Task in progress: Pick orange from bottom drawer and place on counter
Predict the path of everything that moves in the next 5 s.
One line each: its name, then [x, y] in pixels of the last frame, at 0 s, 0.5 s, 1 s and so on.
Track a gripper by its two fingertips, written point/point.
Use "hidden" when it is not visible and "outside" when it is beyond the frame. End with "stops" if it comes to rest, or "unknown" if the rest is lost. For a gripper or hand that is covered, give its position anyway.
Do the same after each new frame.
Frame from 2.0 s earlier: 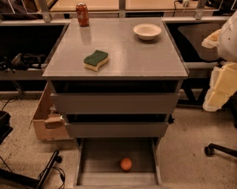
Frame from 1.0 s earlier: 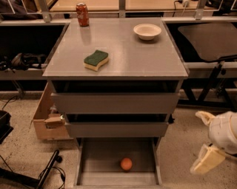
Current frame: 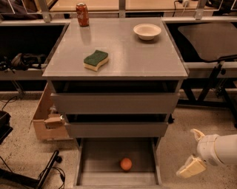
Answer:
robot gripper with cream fingers: [178, 175]/[191, 130] [161, 170]/[176, 130] [149, 169]/[164, 133] [140, 170]/[155, 137] [131, 172]/[146, 142] [128, 173]/[142, 143] [125, 176]/[134, 147] [125, 176]/[132, 147] [124, 175]/[130, 147] [122, 176]/[127, 152] [118, 173]/[122, 159]

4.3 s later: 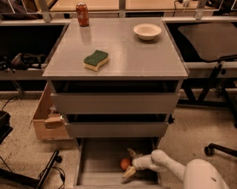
orange: [126, 164] [123, 166] [127, 164] [133, 160] [145, 149] [160, 135] [171, 113] [178, 88] [178, 69] [166, 57] [147, 49]
robot gripper with cream fingers: [123, 177]/[128, 149] [120, 174]/[124, 157] [122, 170]/[127, 156] [128, 166]/[133, 152] [139, 156]/[145, 141] [152, 141]/[158, 127] [163, 118]/[169, 105] [168, 93]/[176, 81] [167, 73]/[176, 63] [154, 62]/[164, 52] [136, 55]/[146, 44]

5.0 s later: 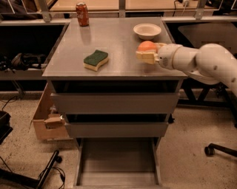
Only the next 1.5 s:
orange: [147, 49] [136, 51] [133, 52] [133, 51]
robot gripper with cream fingers: [136, 55]/[146, 44] [126, 57]/[136, 46] [123, 58]/[132, 47] [124, 59]/[133, 47]

